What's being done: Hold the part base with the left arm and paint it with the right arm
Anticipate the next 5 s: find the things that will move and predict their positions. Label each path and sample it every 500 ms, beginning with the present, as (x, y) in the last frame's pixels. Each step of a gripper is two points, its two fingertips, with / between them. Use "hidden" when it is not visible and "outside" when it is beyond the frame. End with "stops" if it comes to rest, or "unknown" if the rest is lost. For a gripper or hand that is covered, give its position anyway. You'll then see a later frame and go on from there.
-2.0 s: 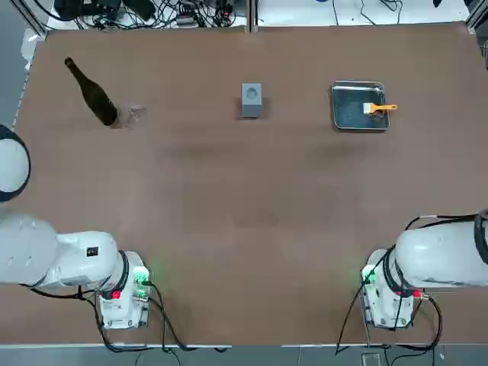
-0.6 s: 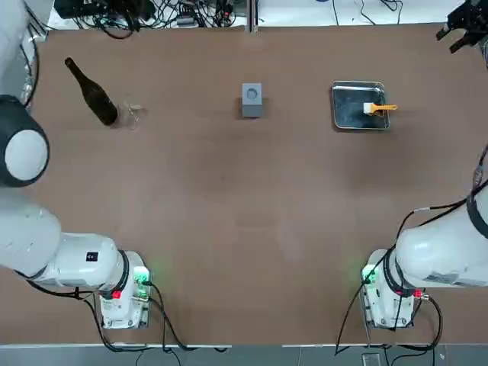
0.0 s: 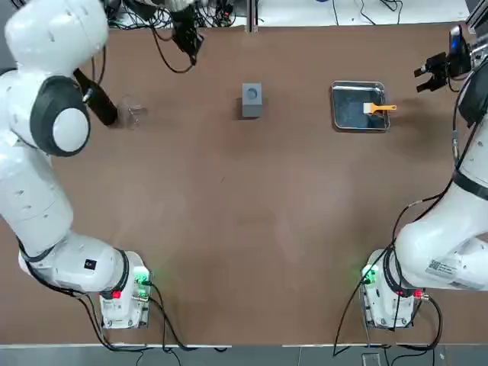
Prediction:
orange-handled paintbrush: (379, 108) (379, 108) (379, 108) (379, 108) (379, 108) (379, 108) (379, 106) (380, 97) (385, 88) (381, 87) (373, 89)
left gripper: (193, 65)/(196, 59) (215, 81)/(218, 74) (226, 92)/(228, 84) (233, 94)/(236, 85) (240, 95)/(243, 85) stops
right gripper: (415, 75)/(417, 90) (406, 85)/(406, 101) (399, 95)/(399, 108) (395, 98)/(395, 109) (391, 101)/(392, 109) (389, 105)/(390, 108) (389, 103)/(390, 106) (392, 92)/(393, 95) (396, 79)/(398, 82) (388, 75)/(391, 77) (375, 76)/(378, 77)

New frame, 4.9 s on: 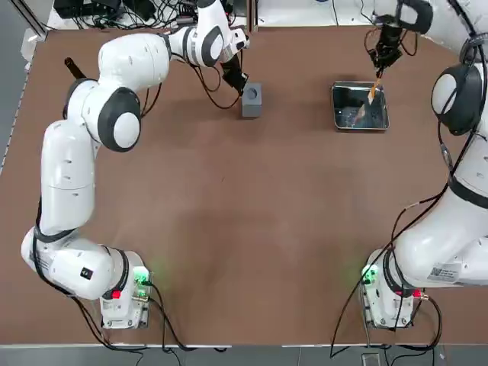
orange-handled paintbrush: (375, 88) (364, 92) (347, 95) (344, 95) (358, 90) (371, 85) (385, 79) (362, 57) (338, 36) (314, 51) (299, 63)
right gripper: (377, 75)/(380, 76) (365, 81)/(368, 82) (348, 84)/(351, 85) (347, 83)/(349, 84) (361, 78)/(363, 79) (375, 72)/(378, 74) (389, 67)/(392, 69) (370, 46)/(373, 48) (349, 29)/(350, 32) (324, 45)/(325, 48) (310, 59)/(310, 62)

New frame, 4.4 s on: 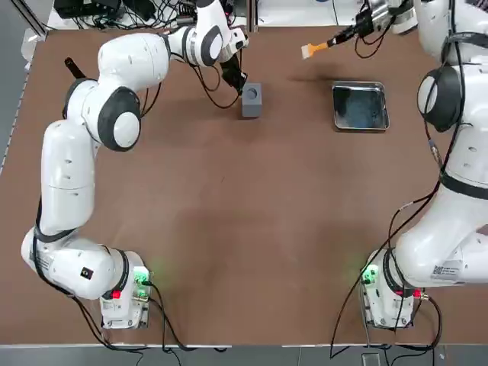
orange-handled paintbrush: (316, 48) (302, 60) (288, 73) (274, 85) (274, 100) (275, 108) (273, 112) (273, 111) (274, 98) (274, 85) (275, 75)
right gripper: (327, 43)/(328, 46) (313, 56)/(313, 59) (298, 69)/(299, 73) (284, 82)/(284, 86) (284, 96)/(285, 100) (284, 105)/(284, 109) (284, 108)/(284, 112) (283, 106)/(284, 110) (284, 94)/(284, 98) (285, 83)/(285, 87) (285, 73)/(286, 77)

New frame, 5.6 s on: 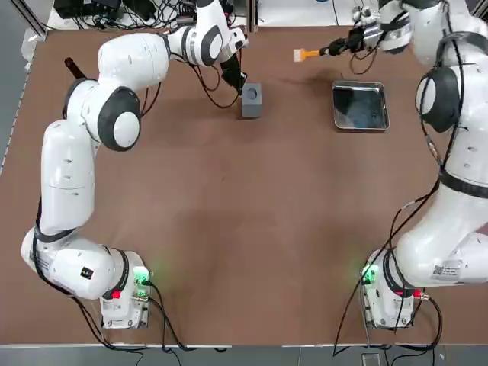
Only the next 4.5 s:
orange-handled paintbrush: (309, 54) (358, 72) (380, 93) (380, 110) stops
left gripper: (241, 95)/(244, 87) (240, 95)/(244, 85) (233, 79)/(236, 72) (177, 41)/(185, 40) outside outside outside outside outside outside
right gripper: (319, 50)/(320, 54) (372, 65)/(374, 68) (393, 86)/(394, 90) (391, 103)/(393, 106) (391, 98)/(393, 101) (391, 99)/(393, 103) (401, 90)/(409, 97) (418, 50)/(432, 51) (413, 31)/(435, 32) (409, 15)/(437, 18)

